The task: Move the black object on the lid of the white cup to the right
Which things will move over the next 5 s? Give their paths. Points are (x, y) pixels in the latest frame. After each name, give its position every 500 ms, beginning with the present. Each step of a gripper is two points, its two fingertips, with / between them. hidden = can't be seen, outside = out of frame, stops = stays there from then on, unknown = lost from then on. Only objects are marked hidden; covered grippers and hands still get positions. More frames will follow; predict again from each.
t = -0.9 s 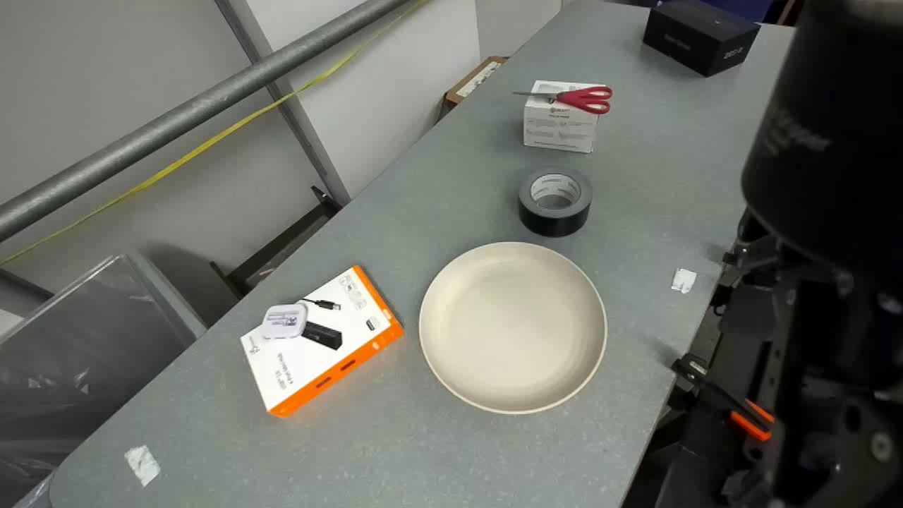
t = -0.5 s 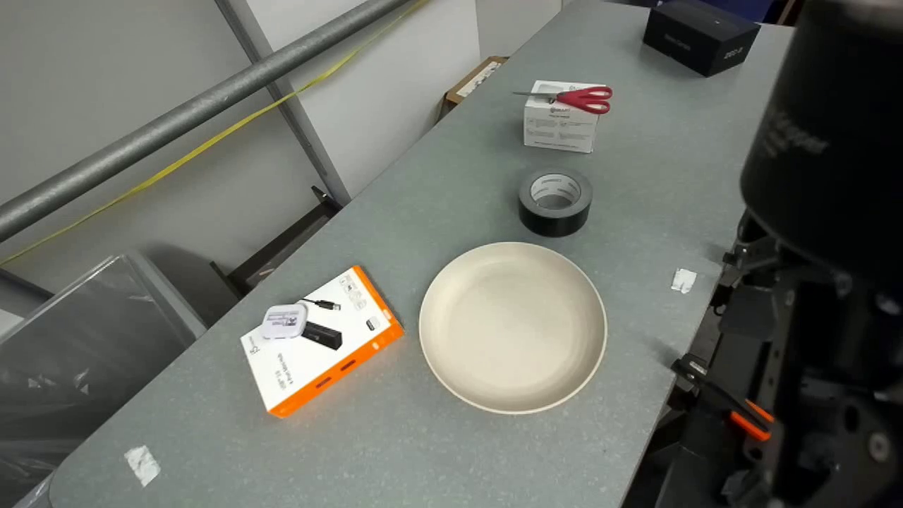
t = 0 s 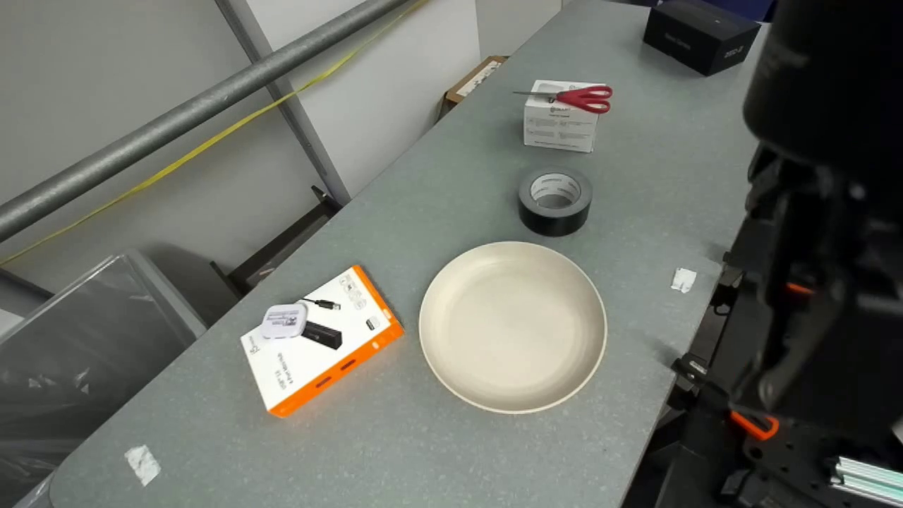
black duct tape roll: (555, 202) (555, 202) (555, 202) (555, 202) (555, 202) (555, 202) (555, 202) (554, 201) (549, 202) (529, 221) (513, 245)
round beige plate: (512, 327) (512, 327) (512, 327) (512, 327) (512, 327) (512, 327) (512, 327) (512, 327) (512, 329) (510, 342) (509, 351)
black robot gripper: (762, 398)/(748, 268) (705, 307)/(717, 208) (648, 215)/(685, 147) (593, 132)/(653, 93) (553, 159)/(611, 134) (550, 164)/(608, 139) (523, 196)/(577, 172) (514, 214)/(563, 190) (514, 216)/(542, 199) (498, 240)/(519, 221) (485, 269)/(500, 248)

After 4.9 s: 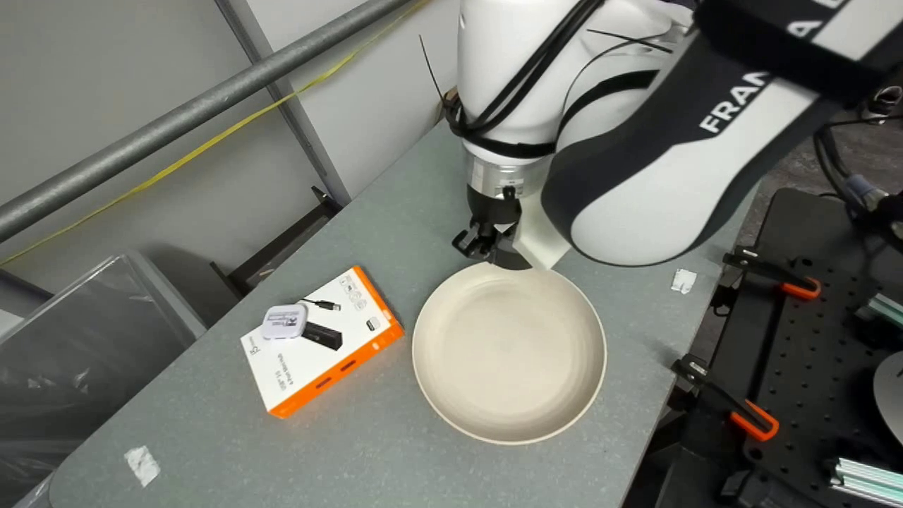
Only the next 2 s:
black duct tape roll: (515, 236) (508, 272) (507, 302) stops
black robot gripper: (485, 257)/(502, 237) (482, 302)/(495, 278) (493, 339)/(499, 312) (504, 354)/(505, 319) (505, 362)/(507, 298)

